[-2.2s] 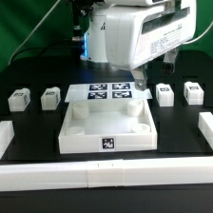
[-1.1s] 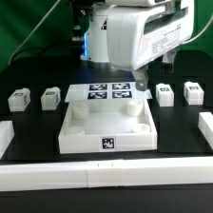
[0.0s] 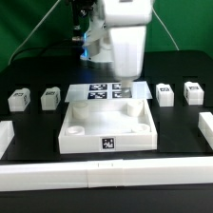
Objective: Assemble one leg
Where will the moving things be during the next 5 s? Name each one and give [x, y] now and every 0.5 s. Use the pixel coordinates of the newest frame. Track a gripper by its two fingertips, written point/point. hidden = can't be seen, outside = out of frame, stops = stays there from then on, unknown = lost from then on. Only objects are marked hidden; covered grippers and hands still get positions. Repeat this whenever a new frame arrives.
white square tabletop: [108, 126] [108, 126] [108, 126] [108, 126] [108, 127] [109, 128] [122, 130] [155, 134] [162, 139] stops
gripper: [129, 93]/[127, 81] [103, 110]/[102, 97] [106, 116]/[106, 102] [103, 118]/[104, 104] [103, 111]/[103, 110] [103, 111]/[103, 110] [111, 112]/[111, 110] [143, 115]/[143, 114] [151, 122]/[150, 120] stops

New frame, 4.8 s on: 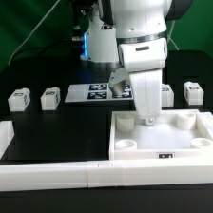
gripper: [150, 123]/[150, 121] [150, 125]/[150, 119] [151, 129]/[149, 116] [151, 129]/[149, 116] [157, 108]/[163, 97] [171, 101]/[194, 92] [168, 99]/[200, 92] [186, 90]/outside [193, 89]/outside [192, 90]/outside [191, 94]/outside

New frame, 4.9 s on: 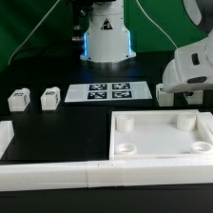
white table leg with tags: [194, 94] [194, 94] [194, 94] [194, 94] [193, 94] [193, 94] [193, 94] [193, 93] [196, 79] [200, 49] [202, 51]
gripper: [191, 94]/outside [190, 92]/outside [186, 93]/outside [183, 93]/[211, 90] [180, 95]/[209, 92] [182, 95]/[205, 93] [187, 94]/[200, 93] [187, 94]/[200, 93] [189, 78]/[202, 77] [192, 48]/[207, 46] [194, 48]/[210, 46]

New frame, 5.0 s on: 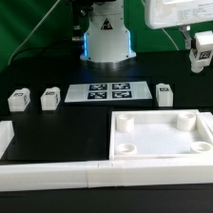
white table leg with tags: [202, 51] [210, 26] hidden hidden [211, 42] [211, 78] [207, 106] [204, 120] [204, 123] [204, 126] [204, 129]
gripper: [194, 48]/[210, 46] [205, 14]/outside outside outside outside [206, 67]/outside [199, 98]/outside [195, 111]/outside [194, 113]/[211, 110] [195, 121]/[211, 118] [195, 122]/outside

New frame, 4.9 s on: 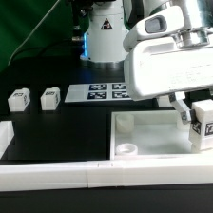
gripper: [195, 121]/[211, 118] [185, 124]/outside [185, 124]/outside [184, 124]/outside [189, 101]/outside [196, 100]/outside [198, 108]/outside [191, 125]/outside [201, 122]/outside [200, 123]/outside [195, 123]/outside

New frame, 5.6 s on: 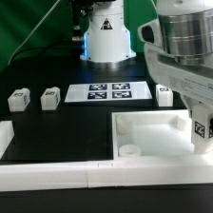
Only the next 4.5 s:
gripper: [200, 121]/outside [209, 120]/outside [194, 115]/outside [195, 120]/outside [201, 123]/outside [203, 122]/outside [205, 123]/outside [207, 124]/outside [195, 123]/outside [194, 126]/outside

